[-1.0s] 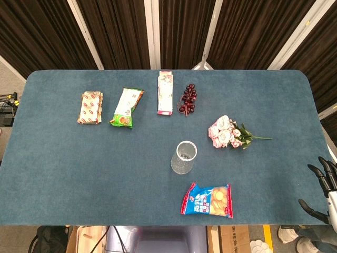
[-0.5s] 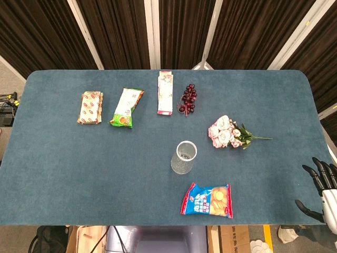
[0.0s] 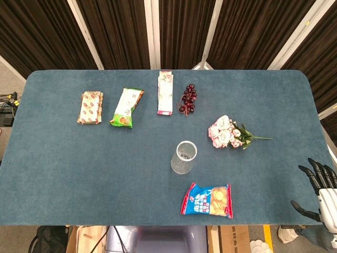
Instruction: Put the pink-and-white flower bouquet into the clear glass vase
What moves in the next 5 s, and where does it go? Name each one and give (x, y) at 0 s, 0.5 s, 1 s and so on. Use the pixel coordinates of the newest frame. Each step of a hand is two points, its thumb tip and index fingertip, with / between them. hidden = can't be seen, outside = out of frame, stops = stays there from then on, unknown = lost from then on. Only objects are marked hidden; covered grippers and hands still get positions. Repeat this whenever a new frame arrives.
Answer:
pink-and-white flower bouquet: (230, 134) (230, 134) (230, 134) (230, 134) (230, 134) (229, 134) (230, 136) (230, 130) (232, 95) (227, 75) (199, 94)
five-fingered robot hand: (292, 202)/(299, 167) (276, 183)/(281, 147) (262, 161)/(265, 126) (246, 151)/(247, 117) (236, 146)/(236, 114) (229, 145)/(225, 119) (226, 143)/(226, 121) (228, 137)/(230, 114) (231, 102)/(234, 82) (223, 80)/(230, 63) (198, 100)/(203, 81)

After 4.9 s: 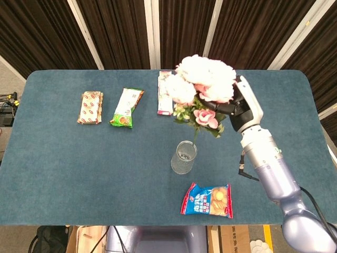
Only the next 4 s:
pink-and-white flower bouquet: (201, 93) (194, 100) (190, 106) (189, 115) (188, 126) (184, 132) (183, 133) (191, 135) (195, 135)
five-fingered robot hand: (199, 99)/(205, 80) (192, 104)/(198, 87) (188, 109)/(192, 93) (187, 117)/(191, 101) (187, 129)/(189, 112) (183, 138)/(186, 118) (180, 149)/(183, 114) (202, 158)/(201, 120) (235, 173)/(233, 133)

